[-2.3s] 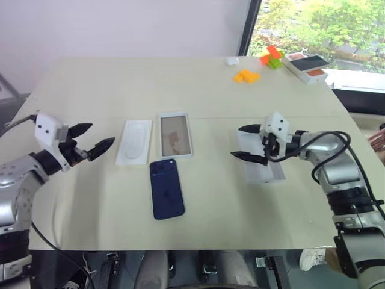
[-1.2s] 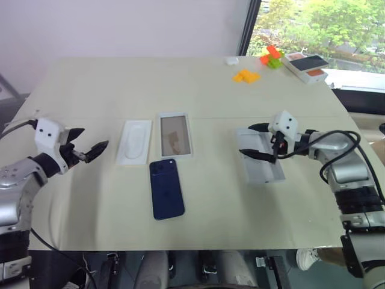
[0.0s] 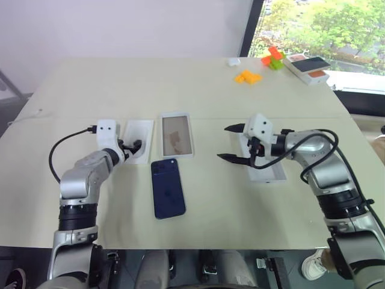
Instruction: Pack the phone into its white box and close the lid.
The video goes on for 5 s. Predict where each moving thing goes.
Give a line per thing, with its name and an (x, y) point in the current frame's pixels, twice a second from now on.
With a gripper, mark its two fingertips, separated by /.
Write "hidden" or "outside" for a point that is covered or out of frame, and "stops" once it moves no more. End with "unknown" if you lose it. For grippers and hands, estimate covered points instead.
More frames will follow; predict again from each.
white insert tray: (137, 141) (141, 141) (143, 136) (159, 130) (171, 130) (176, 132) stops
left gripper: (122, 143)/(140, 141) (130, 141)/(133, 140) (131, 135)/(134, 133) (146, 128)/(149, 127) (159, 128)/(162, 127) (167, 129)/(170, 127) (169, 128)/(173, 126) (168, 126)/(171, 124) (168, 130)/(171, 128) (168, 134)/(170, 132) (157, 141)/(160, 139)
right gripper: (224, 129)/(217, 155) (224, 128)/(217, 154) (224, 127)/(217, 153) (225, 126)/(217, 152) (225, 125)/(217, 151) (226, 125)/(217, 151) (226, 125)/(217, 150) (224, 125)/(215, 150) (207, 127)/(201, 141) (186, 129)/(185, 131) (188, 132)/(187, 135)

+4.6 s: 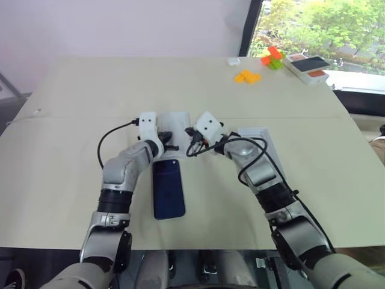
left gripper: (170, 135)/(172, 133) (154, 143)/(157, 141) (139, 150)/(142, 149) (127, 167)/(131, 165) (137, 177)/(141, 175) (146, 188)/(151, 185) (152, 192)/(159, 187) (156, 192)/(165, 188) (158, 189)/(167, 185) (159, 184)/(167, 179) (162, 184)/(170, 180)
right gripper: (186, 128)/(185, 131) (189, 133)/(188, 136) (191, 138)/(191, 140) (190, 147)/(189, 149) (189, 159)/(189, 161) (189, 170)/(188, 172) (186, 178)/(186, 179) (179, 180)/(179, 182) (176, 180)/(176, 181) stops

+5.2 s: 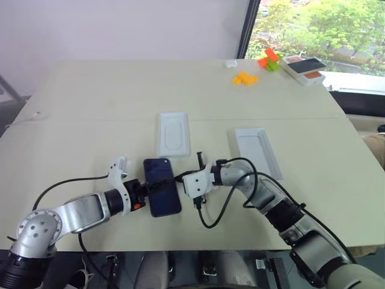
white insert tray: (175, 134) (175, 134) (174, 133) (172, 131) (174, 135) (184, 142) (194, 150) (199, 155) (201, 157) stops
white box base: (175, 135) (175, 135) (174, 134) (172, 133) (174, 137) (184, 144) (194, 151) (199, 156) (201, 159) stops
dark blue phone: (162, 187) (166, 182) (149, 176) (132, 160) (132, 160) (132, 158) (133, 156) (140, 150) (158, 147) (176, 144) (195, 150)
left gripper: (164, 186)/(173, 182) (162, 185)/(167, 181) (143, 179)/(146, 177) (130, 164)/(133, 161) (130, 162)/(133, 160) (131, 160)/(134, 158) (132, 158)/(135, 156) (138, 153)/(141, 151) (155, 150)/(158, 148) (171, 148)/(175, 145) (191, 152)/(195, 150)
right gripper: (174, 177)/(174, 179) (177, 177)/(177, 179) (175, 162)/(174, 175) (172, 142)/(168, 169) (176, 148)/(171, 170) (183, 158)/(180, 174) (191, 167)/(189, 178) (197, 168)/(195, 179) (205, 155)/(201, 173) (212, 141)/(208, 167) (226, 139)/(221, 165)

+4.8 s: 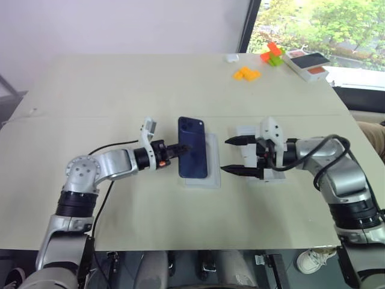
dark blue phone: (192, 148) (199, 154) (201, 156) (201, 158) stops
left gripper: (188, 149)/(192, 148) (195, 155)/(199, 154) (196, 151)/(208, 145) (192, 154)/(201, 150) (190, 154)/(199, 151) (188, 148)/(195, 145) (187, 136)/(192, 133) (192, 146)/(196, 143) (190, 150)/(194, 148) (174, 141)/(183, 146) (159, 131)/(173, 146)
right gripper: (224, 141)/(220, 167) (228, 135)/(222, 162) (227, 136)/(221, 161) (223, 135)/(217, 160) (220, 132)/(213, 157) (218, 129)/(212, 153) (215, 131)/(211, 147) (203, 145)/(201, 152) (204, 146)/(203, 149) (228, 135)/(221, 147) (244, 143)/(229, 155)

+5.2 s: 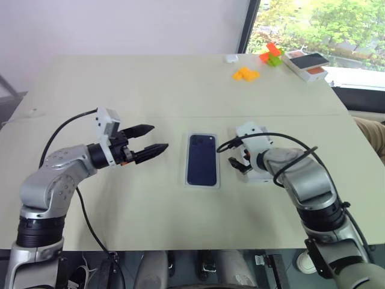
white box lid with phone picture: (259, 154) (244, 141) (209, 120) (191, 123) (179, 123) (162, 123) (163, 150) (169, 150) (174, 149) (178, 149) (182, 152)
left gripper: (155, 127)/(169, 144) (153, 127)/(168, 144) (148, 123)/(163, 138) (137, 118)/(154, 130) (137, 119)/(153, 130) (139, 120)/(155, 131) (141, 123)/(156, 135) (141, 131)/(155, 140) (143, 140)/(147, 144) (168, 143)/(170, 144) (178, 143)/(181, 145)
right gripper: (247, 151)/(229, 158) (228, 142)/(223, 144) (199, 120)/(196, 120) (185, 117)/(182, 115) (173, 114)/(170, 111) (156, 111)/(153, 109) (157, 136)/(155, 134) (164, 140)/(161, 137) (170, 139)/(167, 137) (176, 143)/(167, 134) (201, 141)/(190, 145)

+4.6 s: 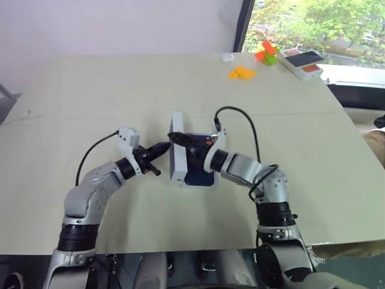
white box base: (199, 161) (201, 161) (203, 161) (203, 161) (203, 161) (203, 161) (205, 162) stops
dark blue phone: (199, 160) (201, 161) (203, 161) (203, 161) (203, 161) (204, 161) (206, 161) (207, 162) (207, 162) hidden hidden
white box lid with phone picture: (177, 149) (183, 152) (188, 155) (185, 154) (185, 154) (196, 154) (204, 154) (208, 154) (208, 154) (207, 157) (207, 159)
left gripper: (168, 143)/(171, 144) (181, 143)/(184, 145) (191, 144)/(194, 146) (183, 143)/(186, 145) (155, 145)/(158, 147) (174, 149)/(177, 151) (185, 150)/(188, 151) (188, 148)/(191, 150) (188, 146)/(191, 148) (188, 149)/(190, 151) (187, 152)/(190, 154)
right gripper: (182, 146)/(167, 135) (206, 140)/(195, 148) (225, 134)/(218, 158) (227, 133)/(220, 157) (225, 129)/(218, 153) (229, 129)/(222, 153) (234, 132)/(227, 156) (236, 140)/(232, 156) (234, 150)/(233, 152) (230, 155)/(230, 157) (227, 160)/(226, 162)

